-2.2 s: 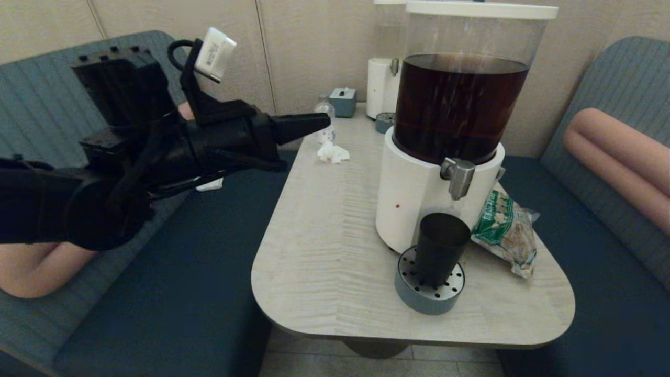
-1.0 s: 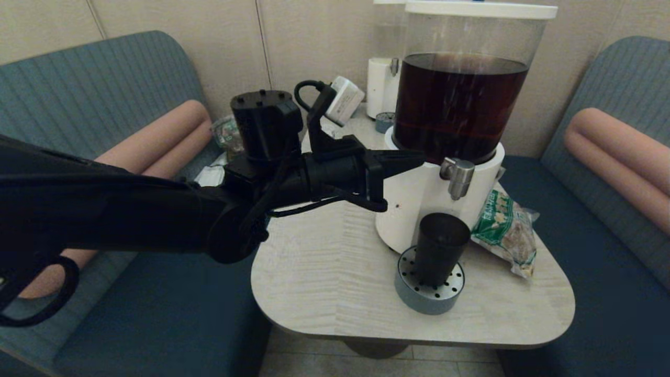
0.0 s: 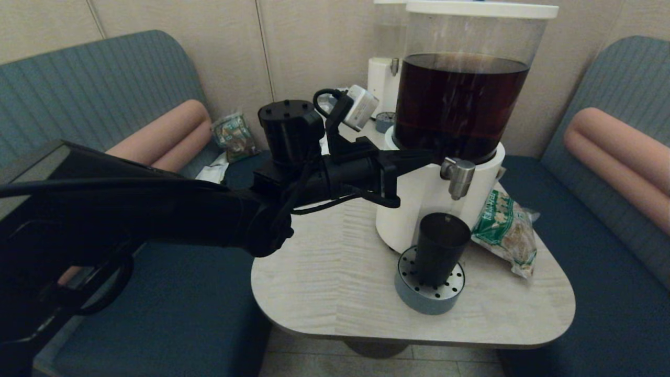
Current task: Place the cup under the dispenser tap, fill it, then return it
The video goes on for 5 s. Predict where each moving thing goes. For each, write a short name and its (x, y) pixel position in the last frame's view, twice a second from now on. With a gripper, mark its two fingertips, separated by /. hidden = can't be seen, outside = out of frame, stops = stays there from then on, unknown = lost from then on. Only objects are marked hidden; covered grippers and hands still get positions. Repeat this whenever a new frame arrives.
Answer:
robot's left gripper: (429, 153)/(429, 153) (437, 151)/(438, 151) (445, 154)/(445, 155) (447, 153)/(447, 153) (452, 156)/(453, 157) (461, 155)/(462, 155) (462, 138)/(463, 139) (453, 104)/(454, 104) (383, 161)/(384, 161) (329, 252)/(330, 253) (364, 248)/(368, 256)

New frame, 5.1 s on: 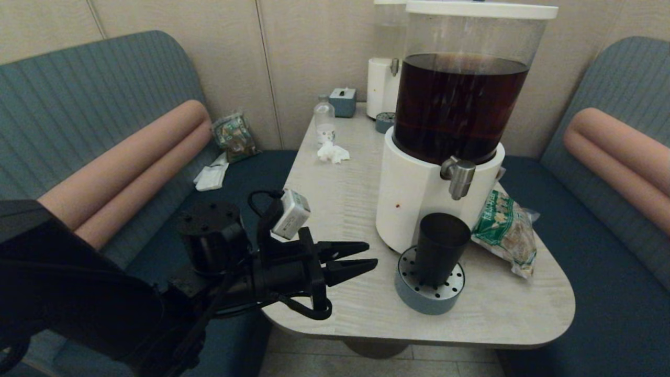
robot's left gripper: (367, 246)/(374, 258) (372, 240)/(392, 273) (380, 234)/(405, 273) (382, 234)/(408, 275) (395, 228)/(422, 268) (410, 236)/(437, 277) (417, 235)/(445, 276) (424, 232)/(454, 272) (429, 230)/(461, 270) (433, 224)/(466, 263) (434, 227)/(463, 261)

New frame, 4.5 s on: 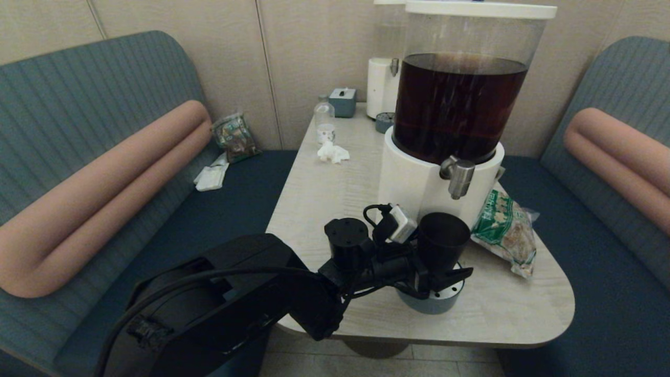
black plastic cup: (441, 249) (437, 244) (439, 246) (438, 261) (405, 257) (317, 208) (304, 202) (296, 198) (299, 204) stops
robot's left gripper: (433, 224)/(466, 263) (434, 228)/(462, 259) (440, 233)/(461, 257) (440, 248)/(462, 275) (408, 244)/(429, 271) (327, 200)/(345, 219) (288, 182)/(304, 194) (300, 190)/(314, 200) (303, 201)/(317, 211) (301, 201)/(320, 214) (295, 204)/(318, 219)

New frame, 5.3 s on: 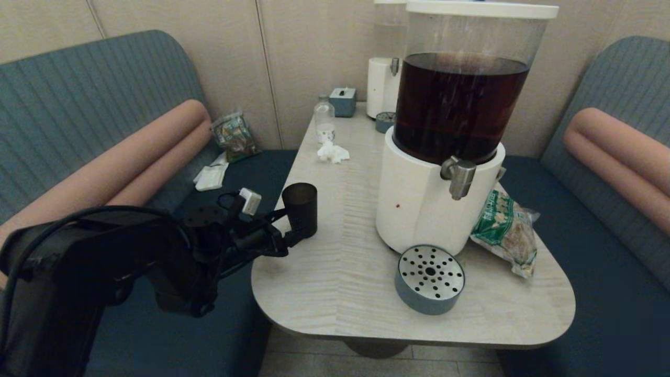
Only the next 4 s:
robot's left gripper: (290, 208)/(313, 223) (274, 205)/(298, 220) (265, 218)/(287, 234) (232, 191)/(233, 192) outside outside outside outside outside

